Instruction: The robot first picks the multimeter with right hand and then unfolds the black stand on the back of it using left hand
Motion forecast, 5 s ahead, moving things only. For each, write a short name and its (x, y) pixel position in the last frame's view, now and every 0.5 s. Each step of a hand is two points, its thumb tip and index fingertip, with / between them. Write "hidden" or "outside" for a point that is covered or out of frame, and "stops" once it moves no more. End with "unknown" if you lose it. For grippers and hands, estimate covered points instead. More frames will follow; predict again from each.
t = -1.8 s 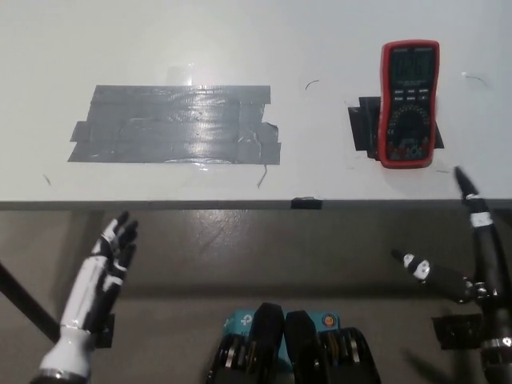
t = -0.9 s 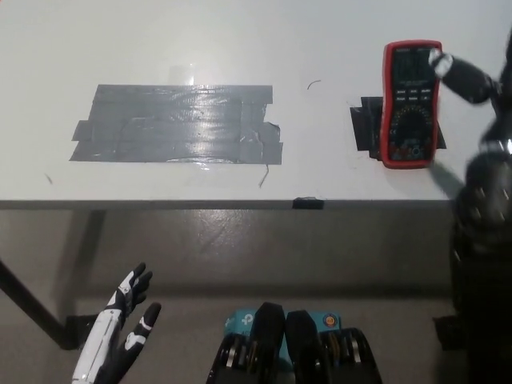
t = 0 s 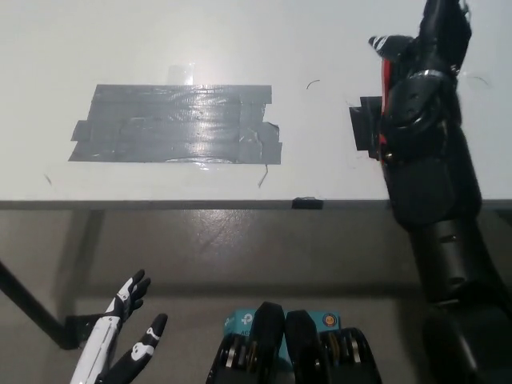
red multimeter with black stand: (409, 104) (409, 104) (409, 104) (409, 104) (409, 104) (409, 104) (409, 104) (409, 104) (409, 104) (402, 95) (396, 88)
left robot hand: (163, 316)/(142, 272) (157, 317)/(141, 273) (153, 318)/(141, 275) (157, 321)/(144, 275) (161, 324)/(145, 275) (165, 325)/(147, 274) (168, 326)/(149, 274) (175, 333)/(158, 278) (182, 337)/(165, 281) stops
right robot hand: (371, 41)/(436, 0) (371, 55)/(433, 0) (371, 66)/(433, 0) (375, 67)/(439, 0) (375, 70)/(441, 3) (376, 73)/(443, 7) (374, 81)/(440, 16) (375, 90)/(439, 28) (375, 91)/(441, 33) (381, 61)/(441, 37) (393, 45)/(442, 43)

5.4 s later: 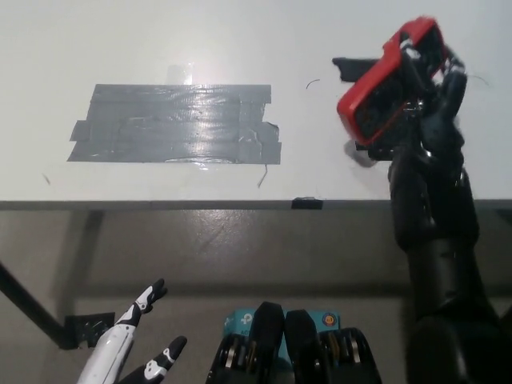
red multimeter with black stand: (392, 82) (383, 139) (377, 168) (370, 174) (347, 195) (350, 229) (369, 236) (380, 226) (386, 218) (389, 212) (398, 196)
left robot hand: (182, 339)/(162, 282) (185, 337)/(164, 277) (201, 305)/(177, 232) (193, 290)/(182, 175) (173, 299)/(172, 129) (168, 313)/(171, 101) (170, 347)/(200, 107) (178, 379)/(232, 152) (201, 382)/(252, 207) (223, 382)/(272, 223) (229, 382)/(280, 234)
right robot hand: (404, 35)/(444, 48) (407, 98)/(430, 120) (410, 130)/(415, 143) (409, 132)/(398, 135) (390, 141)/(364, 126) (403, 159)/(333, 117) (432, 157)/(332, 103) (450, 145)/(344, 88) (459, 135)/(351, 80) (463, 128)/(356, 75) (477, 111)/(367, 60)

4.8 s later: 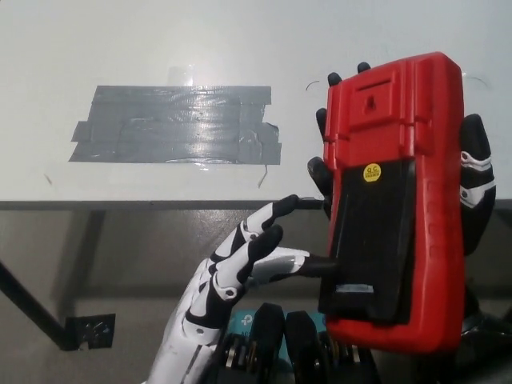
red multimeter with black stand: (395, 203) (402, 185) (426, 146) (464, 67) (455, 58) (442, 48) (439, 56) (423, 79) (385, 137) stops
left robot hand: (228, 382)/(278, 231) (230, 382)/(282, 239) (204, 382)/(260, 234) (132, 382)/(148, 221) (148, 382)/(149, 248) (168, 382)/(156, 239) (176, 375)/(153, 230) (159, 362)/(130, 220) (127, 350)/(92, 207) (112, 351)/(79, 208) (93, 378)/(83, 227)
right robot hand: (472, 118)/(363, 66) (486, 100)/(374, 50) (507, 69)/(412, 26) (510, 8)/(475, 0) (504, 0)/(492, 0) (457, 4)/(483, 4) (425, 16)/(475, 7) (393, 48)/(444, 22) (349, 110)/(382, 77) (344, 124)/(378, 75) (336, 100)/(377, 34)

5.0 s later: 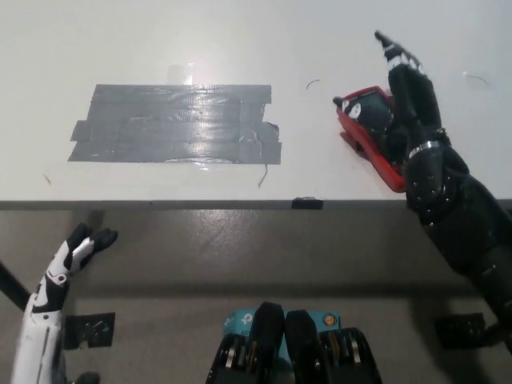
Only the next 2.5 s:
left robot hand: (93, 378)/(83, 227) (132, 303)/(132, 211) (152, 264)/(155, 210) (159, 276)/(162, 238) (155, 280)/(158, 245) (148, 282)/(151, 252)
right robot hand: (336, 100)/(377, 34) (383, 29)/(456, 10) (401, 104)/(502, 53) (382, 268)/(472, 174) (354, 303)/(410, 224) (352, 312)/(402, 235)

